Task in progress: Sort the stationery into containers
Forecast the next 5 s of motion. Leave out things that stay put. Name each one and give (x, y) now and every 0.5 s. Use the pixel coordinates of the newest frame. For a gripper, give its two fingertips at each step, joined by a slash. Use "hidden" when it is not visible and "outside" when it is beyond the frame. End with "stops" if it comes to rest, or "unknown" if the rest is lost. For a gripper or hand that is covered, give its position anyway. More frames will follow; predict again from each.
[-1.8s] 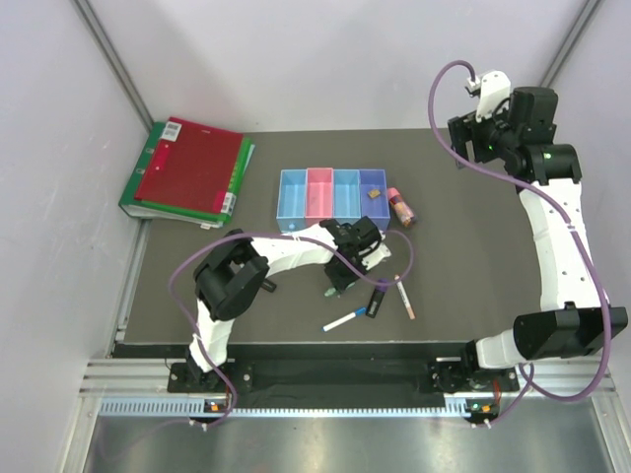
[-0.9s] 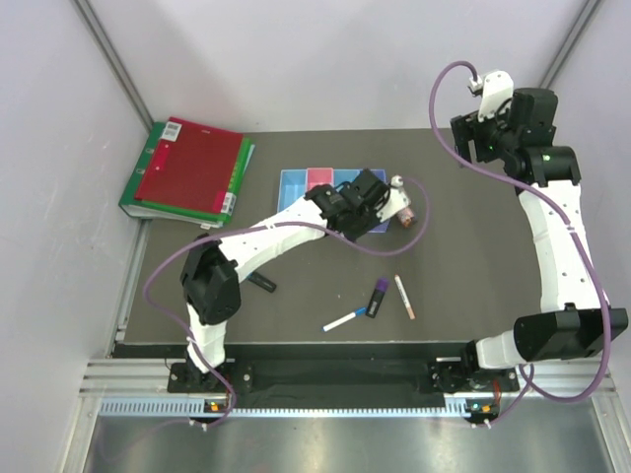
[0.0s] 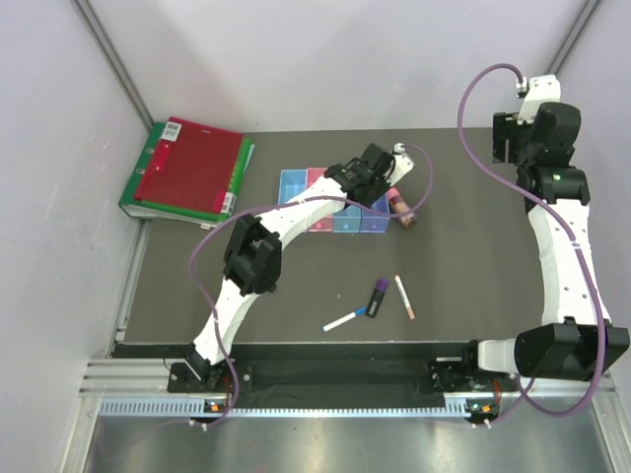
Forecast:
pink-capped tube: (401, 207) (401, 207) (401, 207) (401, 207) (401, 207) (401, 207) (401, 207) (401, 207) (402, 207) (403, 208) (416, 189)
robot's left gripper: (366, 193)/(370, 199) (374, 192)/(379, 196) (369, 200)/(374, 205) (364, 195)/(376, 207) (358, 182)/(376, 202) (311, 199)/(327, 232) (294, 202)/(309, 237) (290, 199)/(306, 234) (286, 184)/(304, 219) (283, 181)/(302, 216) (276, 180)/(299, 210)
robot's right gripper: (506, 142)/(546, 138) (506, 141)/(545, 138) (504, 142)/(543, 139) (503, 142)/(542, 140) (479, 157)/(516, 150) (427, 207)/(458, 192) (406, 217)/(433, 201) (398, 217)/(423, 202) (400, 221)/(420, 209) (404, 219)/(416, 212) (417, 208)/(431, 199)

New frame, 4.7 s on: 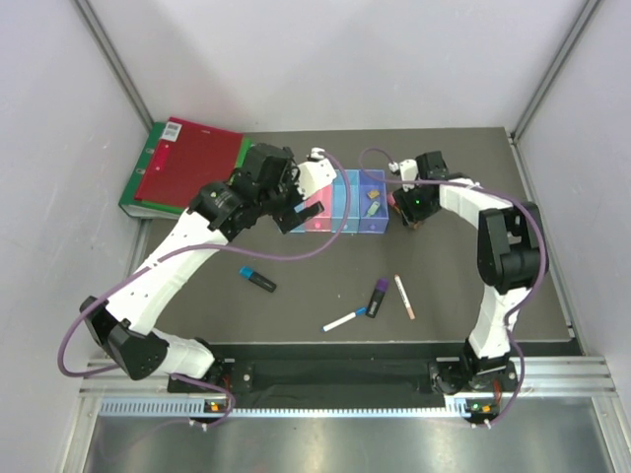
pink-capped tube: (404, 210) (424, 175) (434, 180) (417, 186) (392, 193) (378, 188) (372, 184) (372, 184) (372, 189) (353, 184) (333, 170)
robot's left gripper: (279, 178)/(299, 213) (279, 178)/(303, 206) (319, 173)/(336, 195) (347, 185)/(352, 201) (355, 183)/(356, 198) (357, 187)/(358, 201) (363, 185)/(363, 198) (365, 187)/(365, 194) (365, 191)/(365, 198) (338, 181)/(344, 190) (312, 165)/(320, 176)
robot's right gripper: (406, 222)/(419, 215) (429, 197)/(445, 188) (451, 201)/(467, 187) (437, 203)/(449, 187) (413, 207)/(421, 190) (395, 199)/(402, 182) (390, 196)/(396, 179) (391, 194)/(397, 178) (384, 203)/(395, 169) (386, 202)/(405, 162) (427, 182)/(459, 150)

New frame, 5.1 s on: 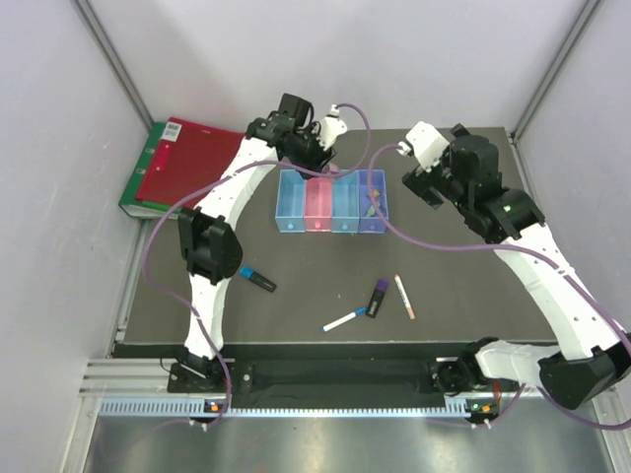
pink-capped tube: (330, 168) (347, 176) (342, 180) (343, 184) (345, 185) hidden hidden (343, 192) (346, 197) stops
robot's left gripper: (311, 163)/(319, 175) (332, 166)/(336, 180) (328, 168)/(331, 183) (329, 172)/(331, 187) (332, 175)/(334, 190) (332, 165)/(337, 191) (331, 159)/(337, 185) (333, 148)/(340, 174) (329, 150)/(338, 177) (298, 222)/(305, 252) (256, 256)/(259, 289)
robot's right gripper: (432, 181)/(465, 150) (446, 179)/(481, 151) (448, 179)/(485, 152) (445, 179)/(483, 153) (445, 181)/(482, 156) (444, 181)/(481, 156) (442, 183)/(479, 159) (442, 183)/(479, 159) (442, 183)/(479, 158) (430, 219)/(457, 189) (424, 271)/(446, 243)

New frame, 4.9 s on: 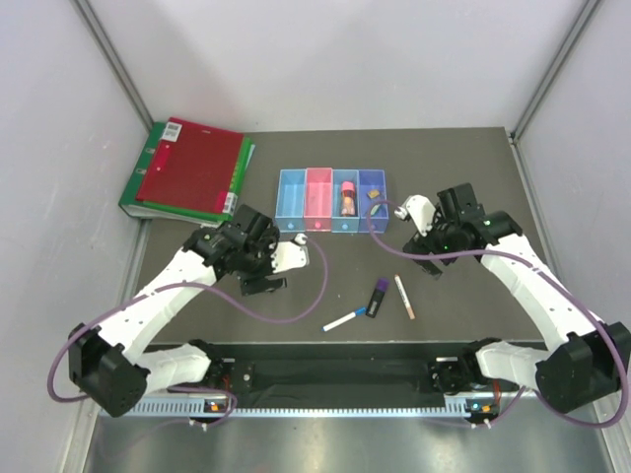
blue-capped black highlighter: (258, 279) hidden (258, 279) (258, 279) (258, 279) (259, 278) (262, 274) (265, 271) (265, 270) stops
robot's left gripper: (257, 254)/(262, 286) (252, 272)/(249, 303) (260, 260)/(272, 284) (247, 273)/(266, 290) (247, 280)/(267, 290) (237, 282)/(259, 291) (238, 279)/(259, 288) (250, 261)/(270, 270) (256, 260)/(275, 271) (273, 255)/(288, 271) (277, 264)/(290, 280)
robot's right gripper: (426, 268)/(448, 240) (420, 271)/(439, 242) (418, 263)/(438, 235) (416, 253)/(437, 224) (417, 251)/(438, 222) (417, 250)/(438, 222) (417, 249)/(438, 220) stops

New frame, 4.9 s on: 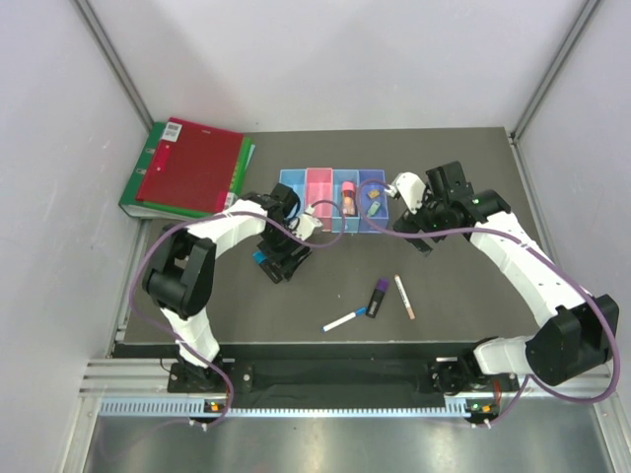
blue-capped black highlighter: (267, 267) (264, 269) (261, 271) (261, 271) (262, 271) (265, 270) (264, 255) (263, 224) (279, 204) (286, 192) (290, 192)
robot's left gripper: (276, 263)/(290, 279) (274, 275)/(286, 291) (268, 272)/(280, 290) (261, 253)/(277, 271) (251, 268)/(269, 282) (264, 273)/(265, 274) (261, 266)/(266, 270) (257, 232)/(263, 237) (276, 197)/(282, 202) (287, 188)/(292, 192) (289, 191)/(294, 195)
robot's right gripper: (416, 245)/(438, 216) (416, 245)/(438, 216) (416, 245)/(438, 217) (401, 256)/(418, 224) (402, 257)/(415, 223) (400, 277)/(405, 241) (373, 270)/(394, 249) (369, 282)/(393, 282) (359, 287)/(384, 283) stops

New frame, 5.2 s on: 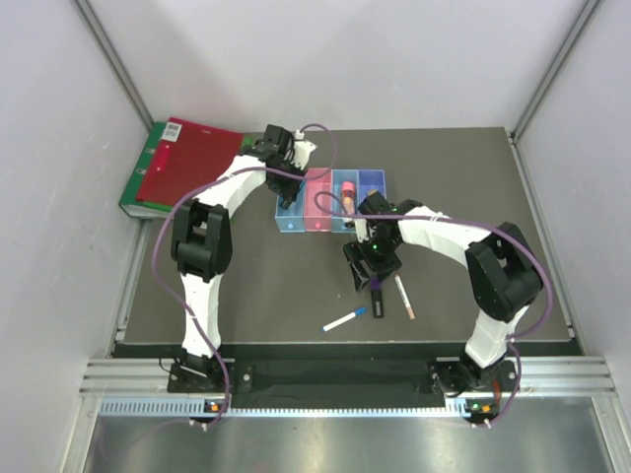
purple-capped black highlighter: (377, 298) (378, 298) (379, 298) (384, 297) (384, 293) (360, 222) (334, 172) (301, 167) (293, 183) (295, 195) (295, 199)
robot's left gripper: (289, 196)/(294, 199) (289, 197)/(295, 200) (286, 197)/(300, 206) (283, 194)/(298, 202) (271, 180)/(287, 188) (253, 194)/(270, 204) (240, 215)/(257, 229) (237, 222)/(253, 238) stops
robot's right gripper: (358, 289)/(378, 281) (365, 288)/(388, 276) (371, 292)/(388, 283) (372, 286)/(380, 281) (373, 285)/(379, 281) (352, 215)/(358, 210) (328, 152)/(335, 149) (295, 152)/(300, 150) (281, 178)/(286, 176) (285, 190)/(293, 186) (283, 191)/(295, 185)

